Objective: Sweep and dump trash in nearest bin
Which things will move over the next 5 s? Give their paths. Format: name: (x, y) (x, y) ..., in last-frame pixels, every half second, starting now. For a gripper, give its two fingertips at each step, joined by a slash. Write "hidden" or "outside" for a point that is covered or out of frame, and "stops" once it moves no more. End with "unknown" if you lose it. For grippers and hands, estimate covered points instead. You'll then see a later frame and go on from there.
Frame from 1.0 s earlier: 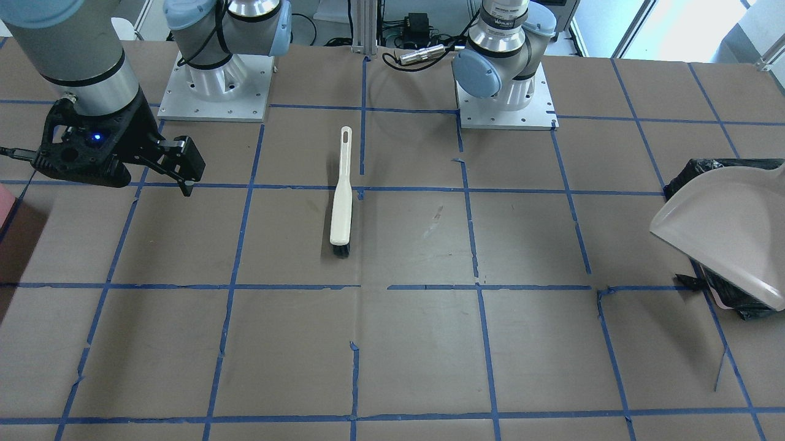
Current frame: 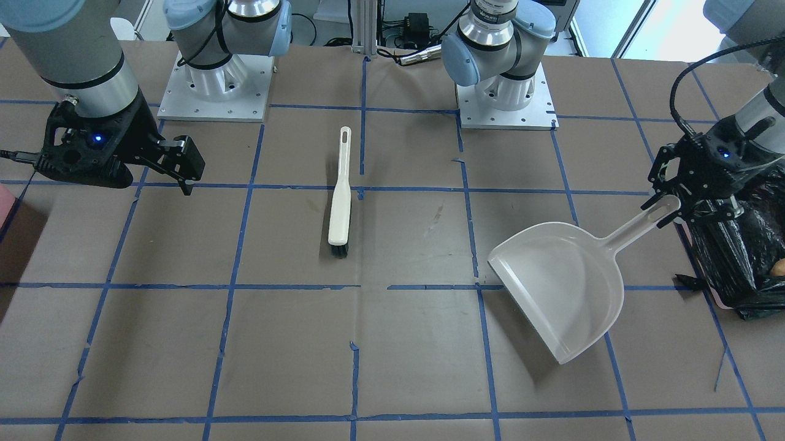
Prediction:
white plastic dustpan: (568, 283) (527, 307) (487, 332) (442, 356) (401, 370) (369, 370) (349, 366) (341, 358) (336, 350) (335, 342) (335, 342)
robot's left gripper: (658, 224)/(644, 209) (606, 245)/(593, 229) (566, 262)/(551, 247) (515, 276)/(497, 264) (445, 291)/(426, 282) (399, 284)/(380, 279) (380, 276)/(362, 272) (373, 268)/(355, 264) (368, 252)/(351, 248) (391, 254)/(349, 244) (474, 246)/(422, 239)
robot's right gripper: (187, 191)/(124, 183) (187, 191)/(124, 183) (188, 191)/(124, 183) (187, 191)/(124, 183) (187, 191)/(124, 183) (187, 191)/(124, 183) (188, 191)/(125, 183) (188, 190)/(125, 182) (203, 184)/(142, 180) (180, 187)/(118, 183) (189, 183)/(129, 181)

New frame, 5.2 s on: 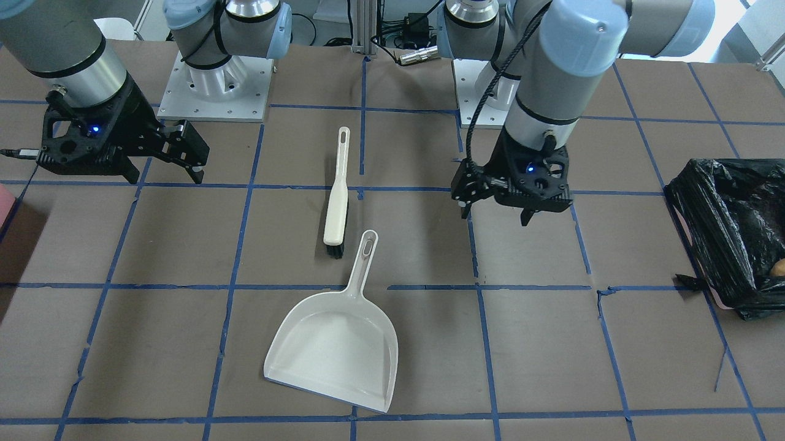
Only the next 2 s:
robot's left gripper: (516, 223)/(462, 217) (575, 155)/(514, 150) (583, 138)/(519, 134) (576, 129)/(513, 127) (578, 125)/(514, 125)
robot's right gripper: (199, 180)/(139, 180) (220, 177)/(161, 177) (229, 178)/(170, 177) stops

